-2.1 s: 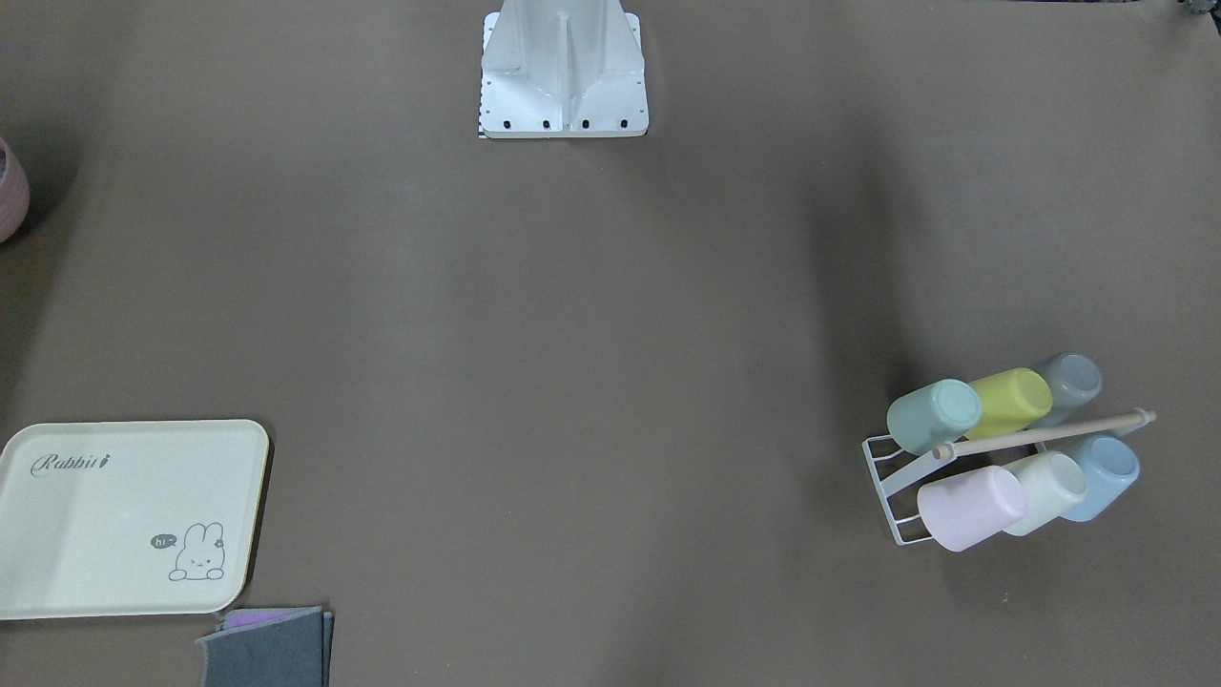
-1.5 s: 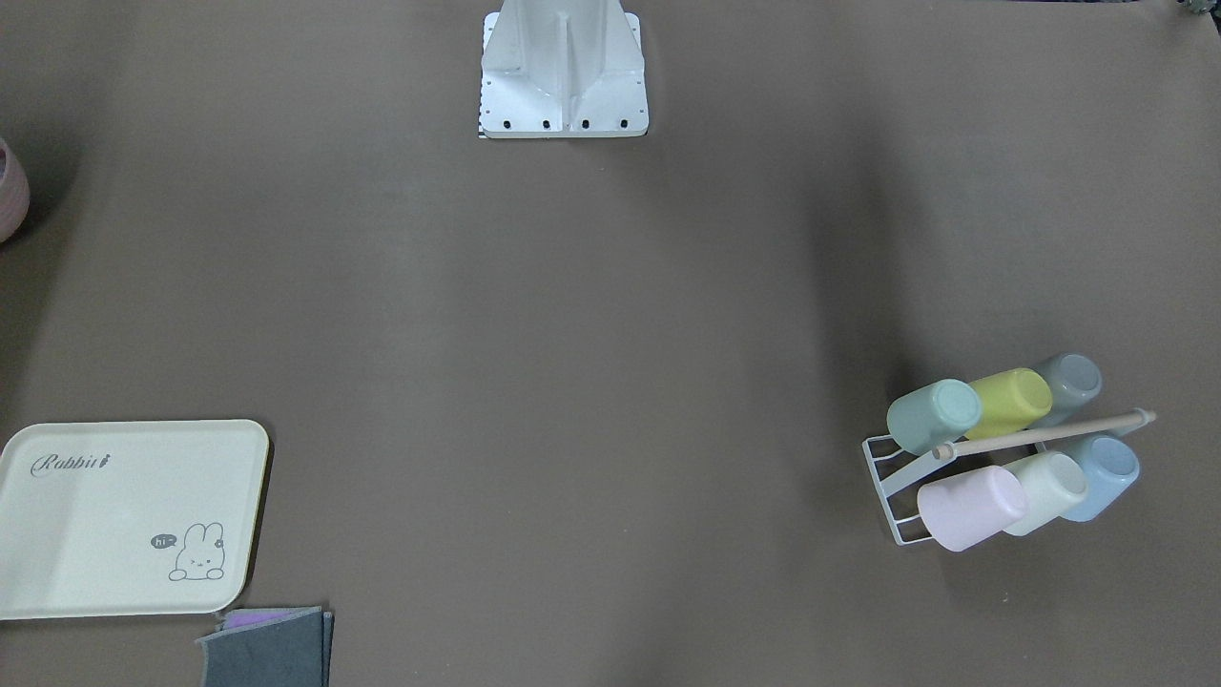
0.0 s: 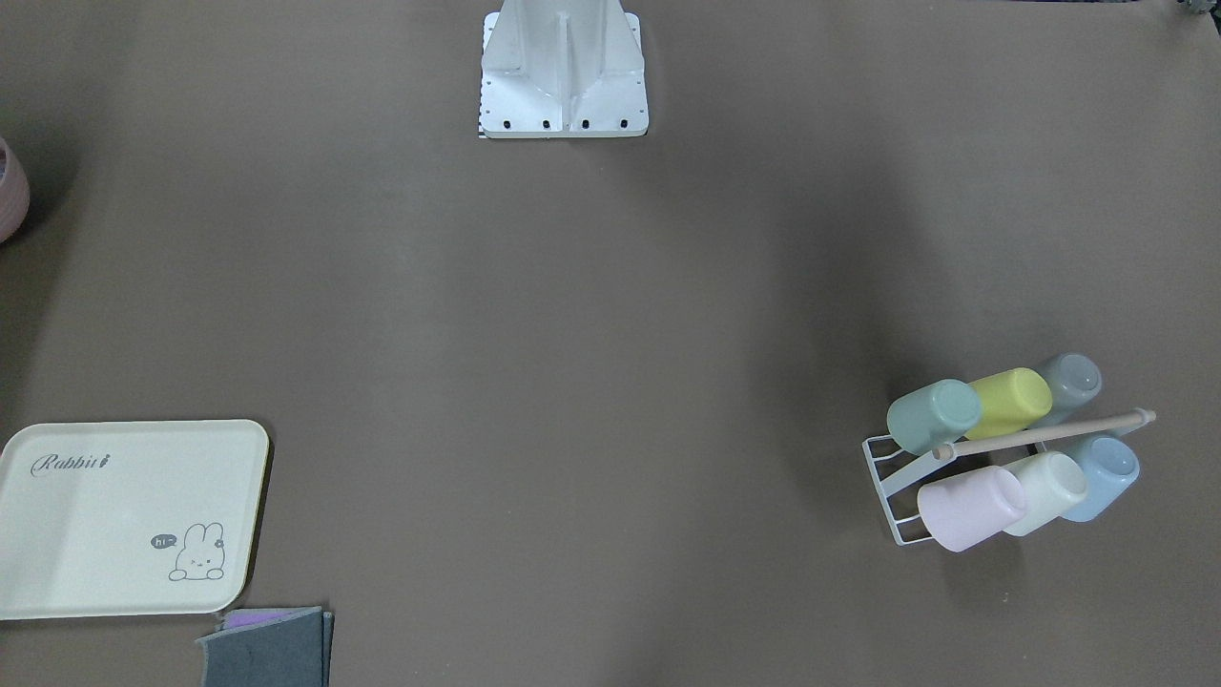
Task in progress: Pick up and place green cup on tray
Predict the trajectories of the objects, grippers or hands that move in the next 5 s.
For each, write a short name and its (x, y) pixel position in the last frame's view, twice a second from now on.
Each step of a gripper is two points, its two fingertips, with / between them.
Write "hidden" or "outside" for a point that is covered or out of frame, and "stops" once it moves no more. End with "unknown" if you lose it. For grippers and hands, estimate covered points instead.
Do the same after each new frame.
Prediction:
robot's left gripper: outside outside (1146, 258)/(1061, 242) (978, 274)/(895, 242) (955, 269)/(890, 232) (881, 268)/(870, 231) (835, 281)/(862, 249) (845, 315)/(884, 282) (846, 330)/(888, 298) (856, 351)/(900, 319) (863, 395)/(913, 369)
robot's right gripper: outside outside outside outside outside (17, 440)/outside (21, 454)/outside (23, 460)/outside (28, 470)/outside stops

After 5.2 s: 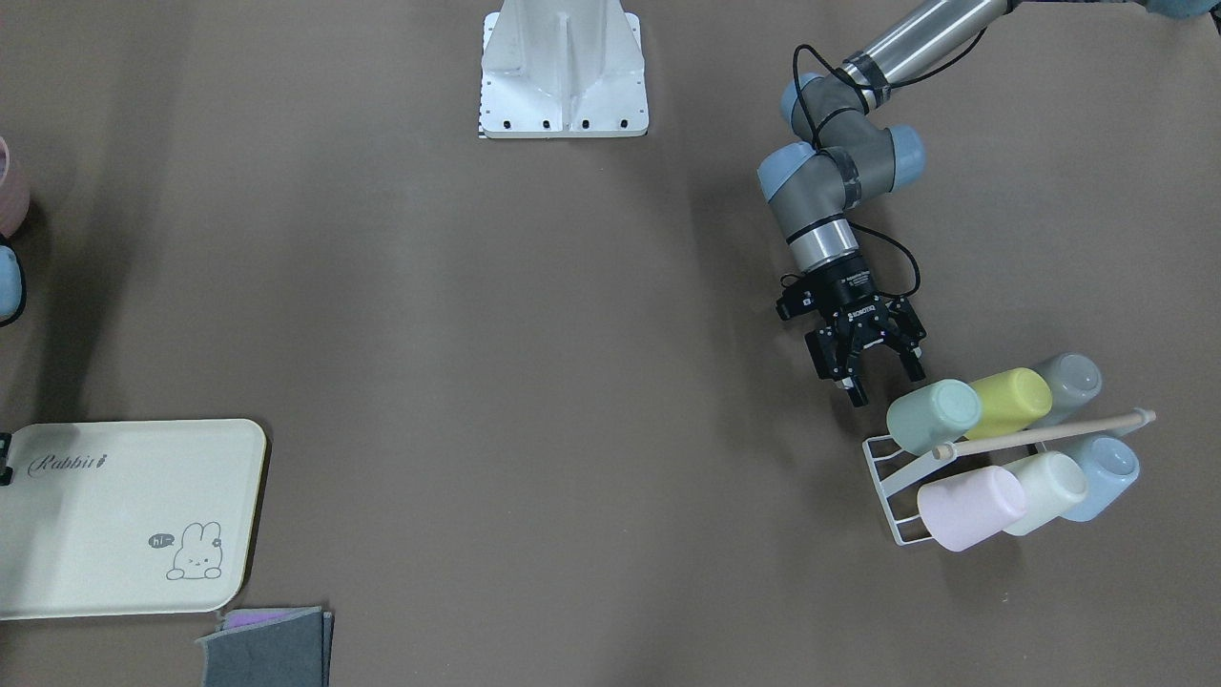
white rabbit tray: (120, 517) (111, 508) (101, 498) (92, 489) (148, 470) (273, 449) (413, 417) (540, 389) (567, 387) stops
robot's left gripper: (864, 404)/(917, 380) (868, 405)/(923, 382) (888, 400)/(944, 376) (873, 403)/(932, 379) (886, 411)/(946, 386) (908, 427)/(965, 401) (913, 434)/(970, 408) (900, 440)/(959, 414) (899, 444)/(958, 417) (898, 447)/(957, 420) (895, 449)/(949, 425)
robot's right gripper: (15, 475)/(1, 476) (15, 474)/(9, 475) (12, 465)/(8, 466) outside outside (121, 405)/(117, 406) (327, 363)/(323, 364) (419, 348)/(415, 349) (448, 354)/(445, 355) (456, 349)/(453, 349) (458, 345)/(455, 346)

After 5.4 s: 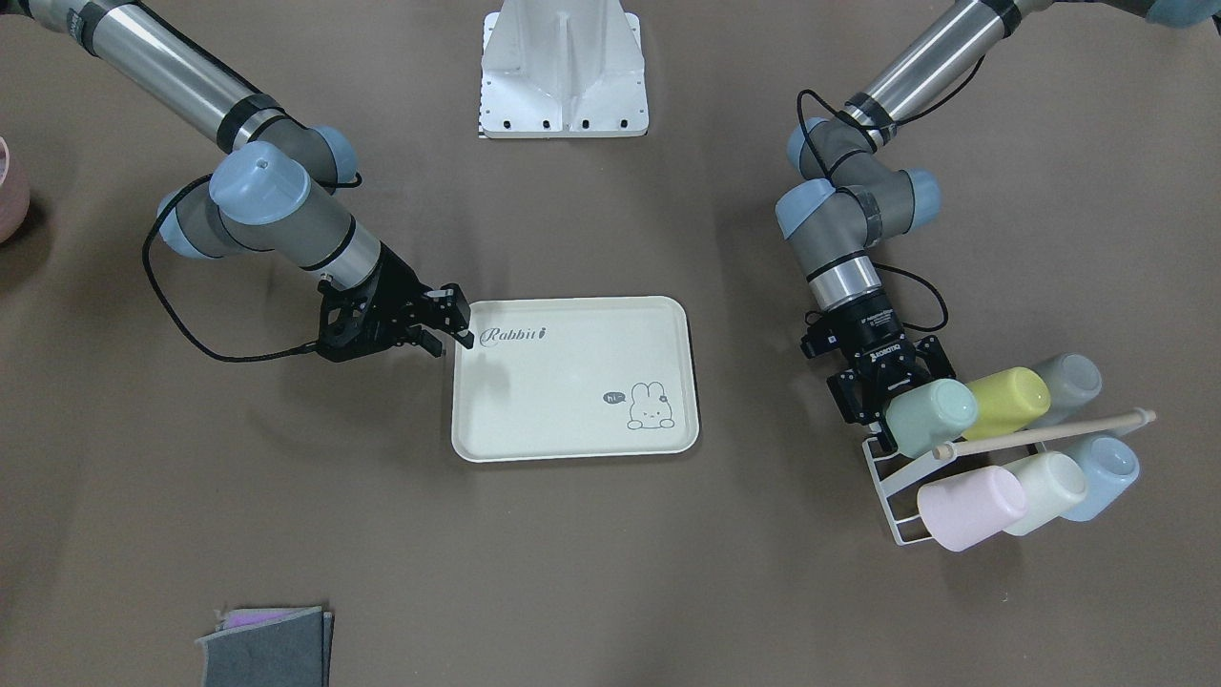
green cup: (929, 416) (930, 413) (931, 411) (935, 405) (940, 398) (948, 382) (957, 364) (950, 351) (935, 341) (913, 331) (865, 326)
robot's left gripper: (895, 449)/(947, 426) (894, 446)/(948, 423) (891, 441)/(948, 421) (899, 436)/(956, 416) (900, 430)/(959, 410) (903, 418)/(965, 399) (914, 400)/(979, 383) (908, 379)/(971, 368) (889, 360)/(940, 364) (865, 342)/(893, 359) (834, 329)/(840, 347)
robot's right gripper: (465, 344)/(442, 350) (445, 345)/(387, 357) (301, 386)/(237, 398) (168, 375)/(87, 392) (14, 296)/outside outside outside outside outside stops

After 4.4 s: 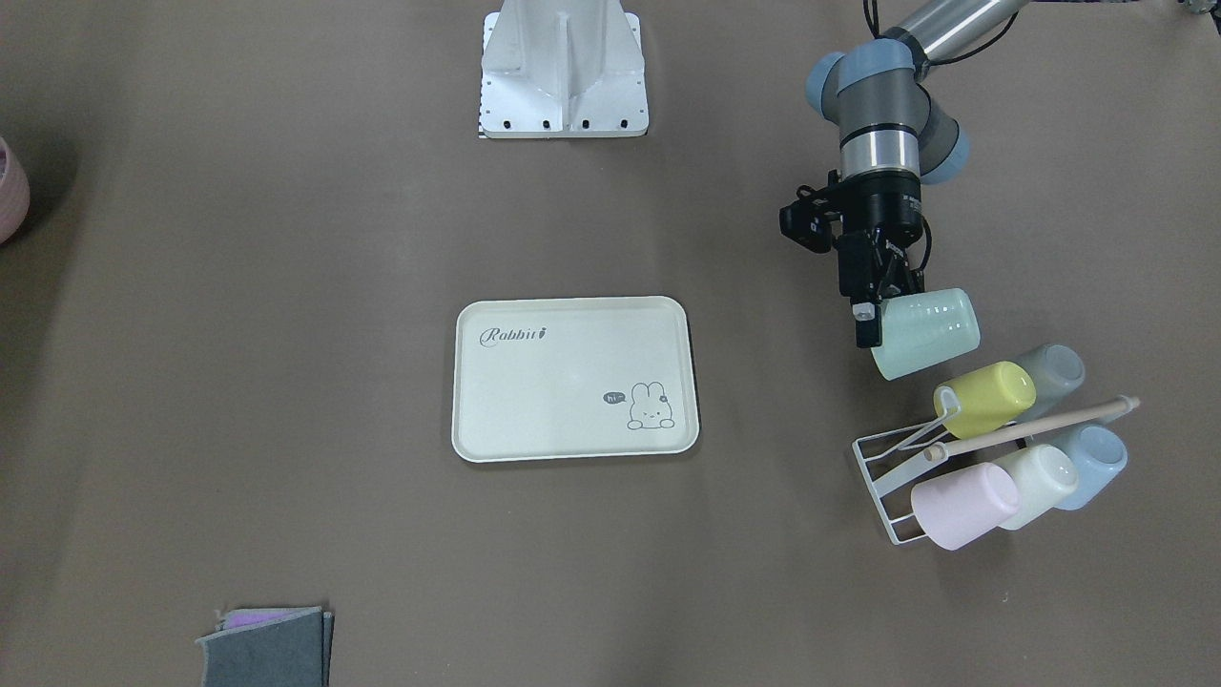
green cup: (923, 332) (875, 327) (826, 321) (763, 317) (687, 313) (632, 313) (593, 317) (573, 326) (562, 336) (562, 349) (571, 366)
robot's left gripper: (870, 347)/(903, 361) (841, 329)/(852, 349) (814, 330)/(797, 340) (748, 328)/(714, 324) (671, 323)/(634, 310) (644, 342)/(601, 325) (606, 342)/(559, 323) (580, 354)/(533, 335) (574, 361)/(528, 342) (576, 371)/(528, 355) (588, 389)/(539, 375)

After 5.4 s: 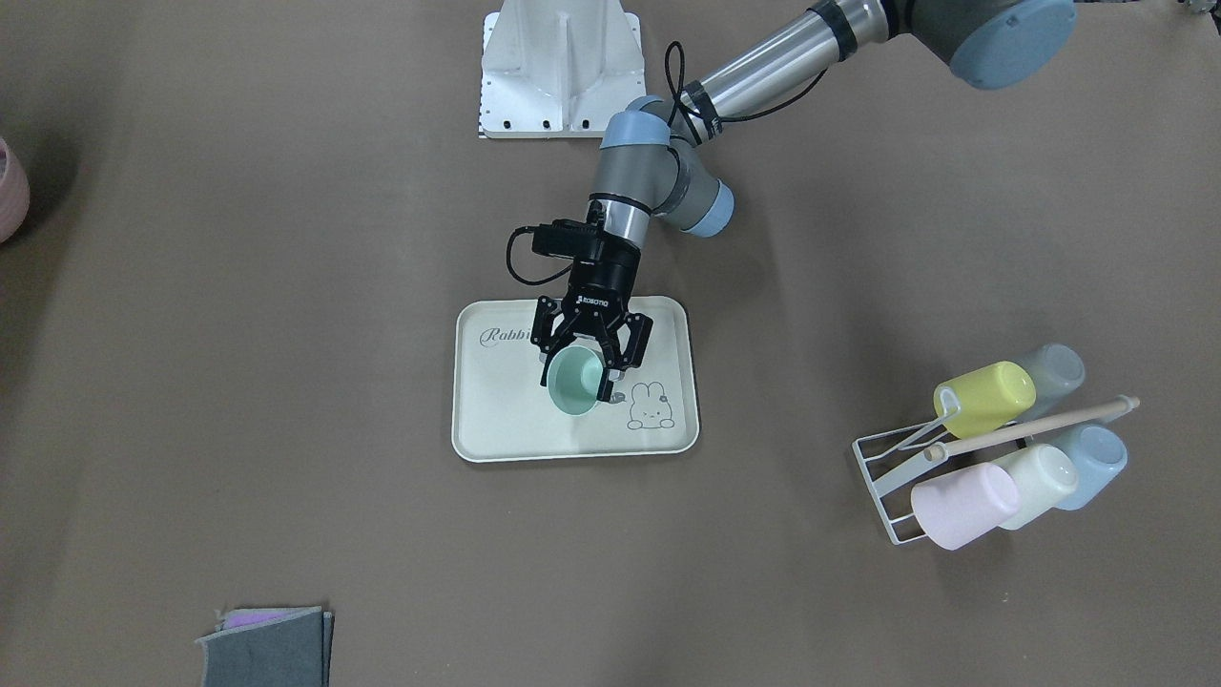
robot's left gripper: (598, 399)/(549, 386) (604, 401)/(553, 388) (605, 398)/(552, 385) (611, 395)/(554, 380) (611, 388)/(552, 371) (611, 381)/(545, 362) (608, 369)/(540, 347) (620, 373)/(547, 346) (742, 373)/(660, 349) (981, 348)/(881, 335) outside/(1173, 322)

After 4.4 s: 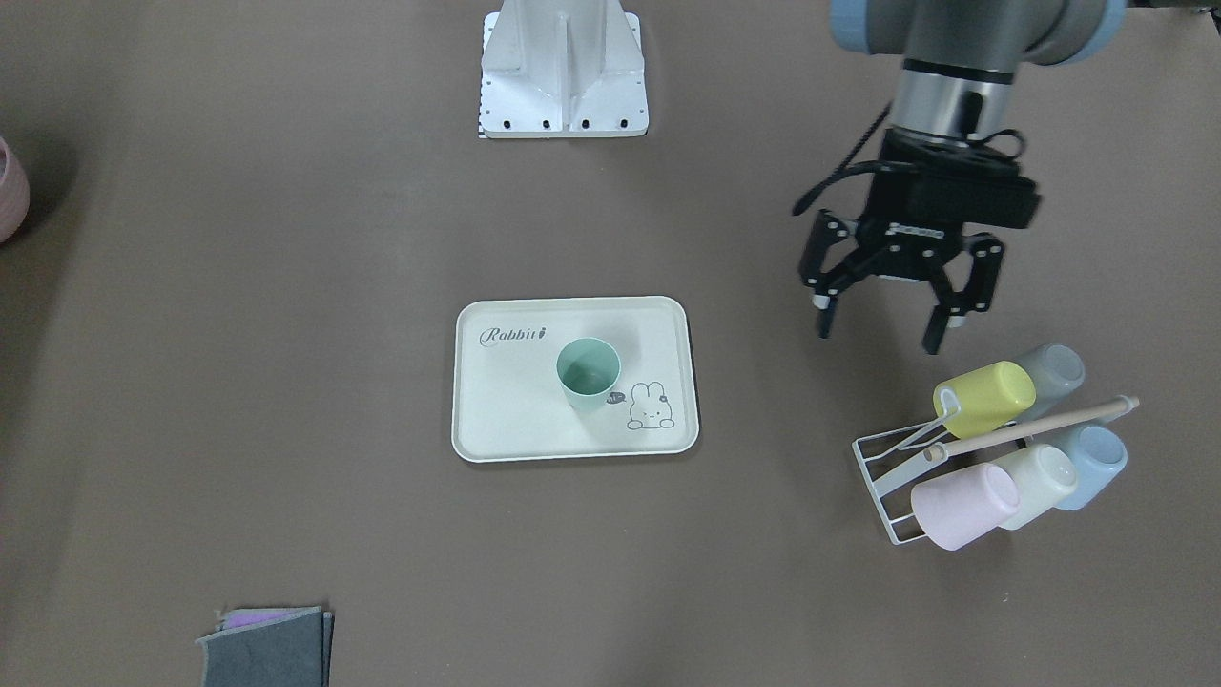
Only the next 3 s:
robot's left gripper: (922, 350)/(824, 334) outside/(1119, 325) outside outside outside outside outside

